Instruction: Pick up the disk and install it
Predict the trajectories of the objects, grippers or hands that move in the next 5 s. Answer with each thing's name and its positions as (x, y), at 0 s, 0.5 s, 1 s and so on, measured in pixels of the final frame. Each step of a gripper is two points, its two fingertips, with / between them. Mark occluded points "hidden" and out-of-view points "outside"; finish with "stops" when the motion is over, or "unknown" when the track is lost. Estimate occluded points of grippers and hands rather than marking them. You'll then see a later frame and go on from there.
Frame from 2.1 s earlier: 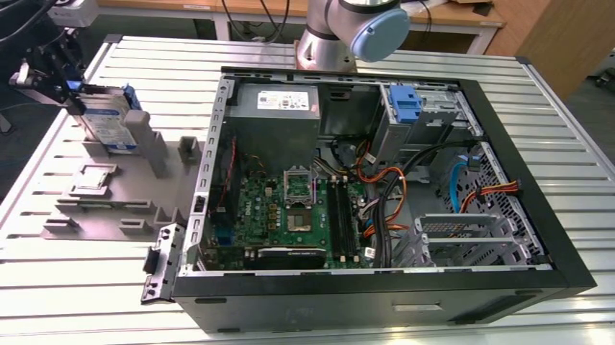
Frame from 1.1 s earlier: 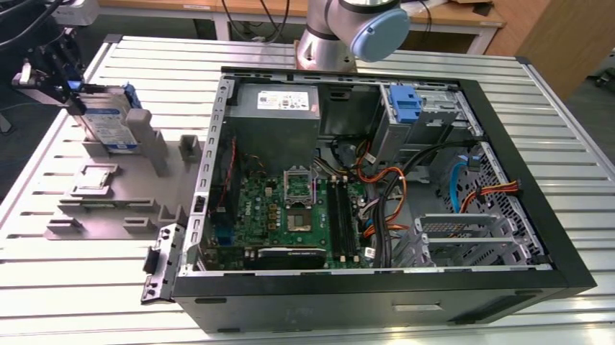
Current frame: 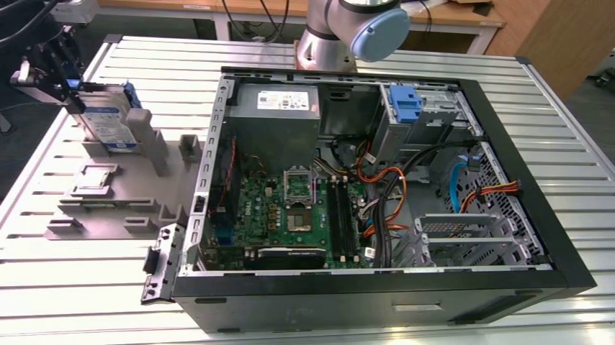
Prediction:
black robot gripper: (79, 112)/(85, 97) (77, 109)/(83, 94) (76, 107)/(81, 92) (75, 106)/(81, 91) (74, 106)/(80, 90) stops

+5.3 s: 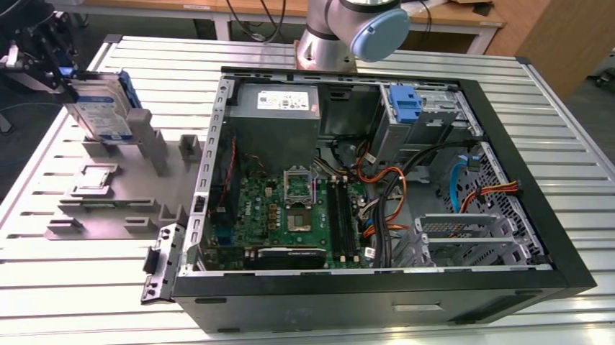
black robot gripper: (71, 102)/(77, 86) (70, 100)/(76, 85) (69, 99)/(75, 83) (69, 97)/(74, 82) (68, 96)/(74, 80) (67, 94)/(73, 78) (66, 93)/(72, 78) stops

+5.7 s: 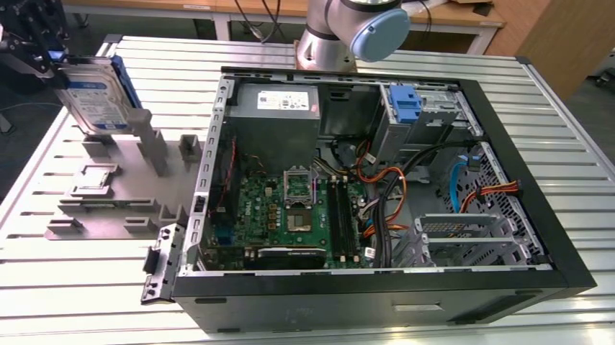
hard disk in blue caddy: (101, 96) (100, 94) (99, 92) (98, 91) (97, 89) (97, 88) (96, 87) stops
black robot gripper: (62, 87)/(68, 72) (61, 85)/(67, 70) (60, 83)/(66, 68) (59, 81)/(65, 66) (58, 80)/(64, 65) (57, 79)/(63, 63) (56, 77)/(62, 62) (55, 76)/(61, 61) stops

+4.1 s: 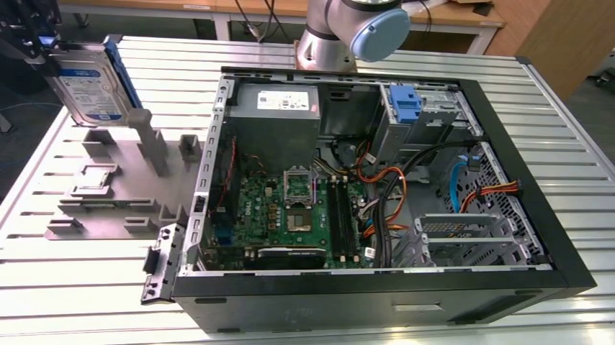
hard disk in blue caddy: (95, 84) (95, 84) (94, 82) (93, 81) (93, 80) (92, 79) (91, 78) (91, 77) stops
black robot gripper: (55, 75)/(61, 59) (53, 74)/(59, 58) (53, 72)/(59, 57) (52, 71)/(58, 55) (51, 70)/(57, 54) (50, 68)/(56, 53) (49, 67)/(55, 52) (48, 66)/(54, 50) (47, 64)/(53, 49) stops

